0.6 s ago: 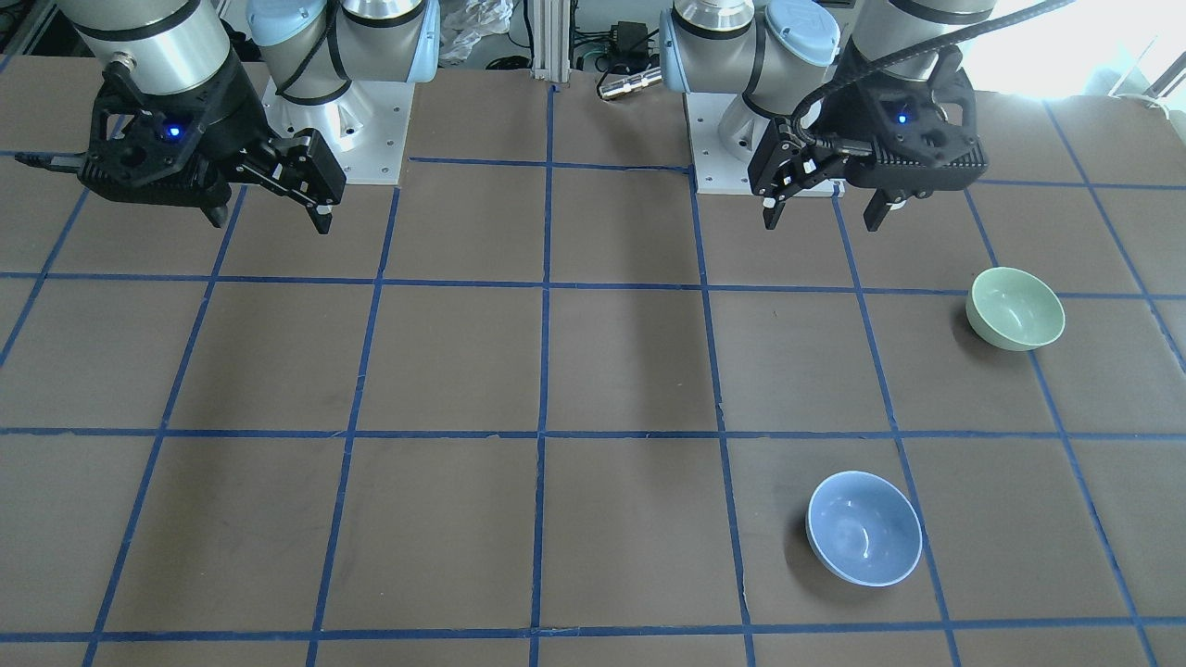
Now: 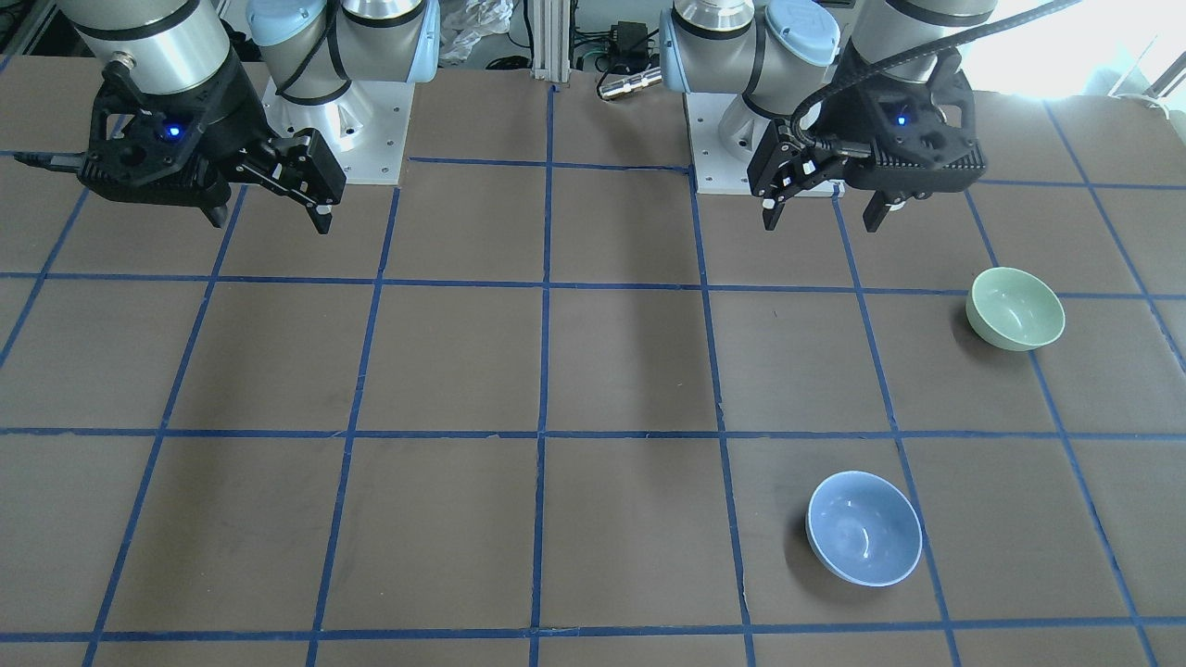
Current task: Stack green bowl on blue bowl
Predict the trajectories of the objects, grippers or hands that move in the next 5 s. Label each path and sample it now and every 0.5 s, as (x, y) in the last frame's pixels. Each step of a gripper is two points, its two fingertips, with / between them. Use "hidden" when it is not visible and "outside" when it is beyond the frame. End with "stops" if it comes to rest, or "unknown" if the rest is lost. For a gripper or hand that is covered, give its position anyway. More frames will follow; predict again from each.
robot's left gripper: (861, 226)/(770, 224) (862, 227)/(770, 225) (864, 229)/(773, 228) (926, 261)/(836, 256) (994, 286)/(913, 284) (1065, 278)/(995, 272) (1102, 282)/(1040, 277) (1098, 294)/(1041, 289) (1082, 316)/(1031, 309) (1053, 320)/(1040, 317) (1052, 316)/(1050, 316)

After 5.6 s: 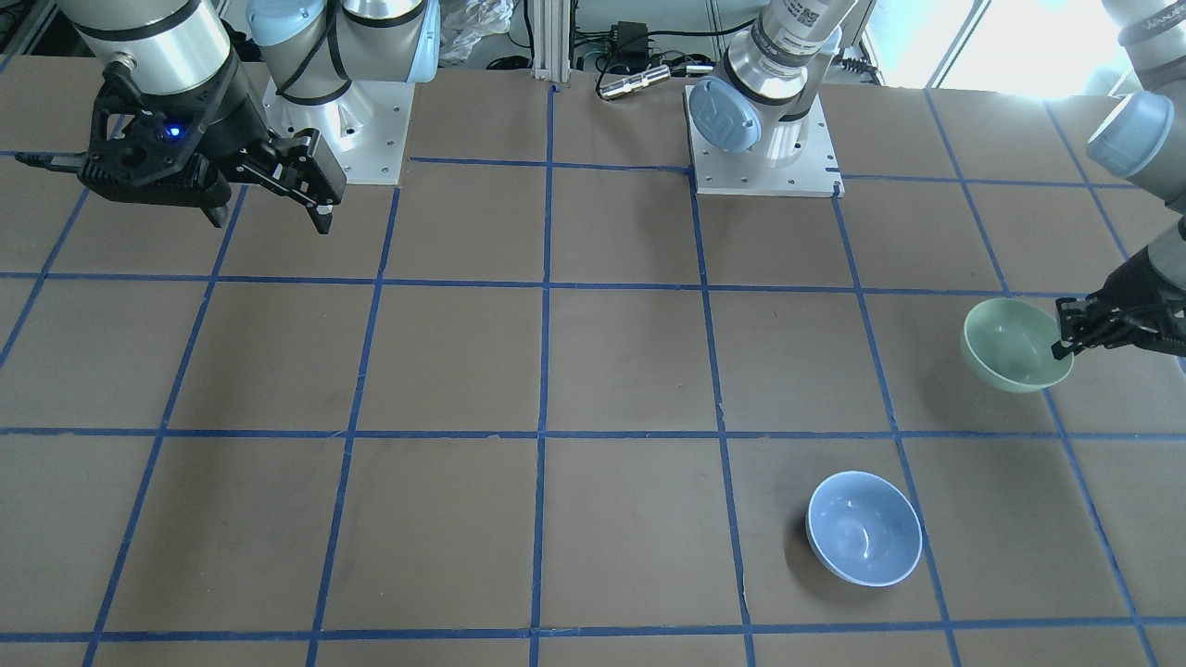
green bowl: (1017, 345) (978, 404) (939, 463) (907, 500) (882, 513) (876, 518) stops
robot's left gripper: (1058, 356)/(1055, 356) (1054, 425)/(1051, 425) (981, 480)/(978, 479) (949, 511)/(946, 511) (929, 512)/(926, 512) (943, 507)/(908, 507) (927, 462)/(848, 459) (872, 354)/(787, 353) (867, 284)/(777, 282) (867, 269)/(779, 271) (868, 266)/(780, 269)

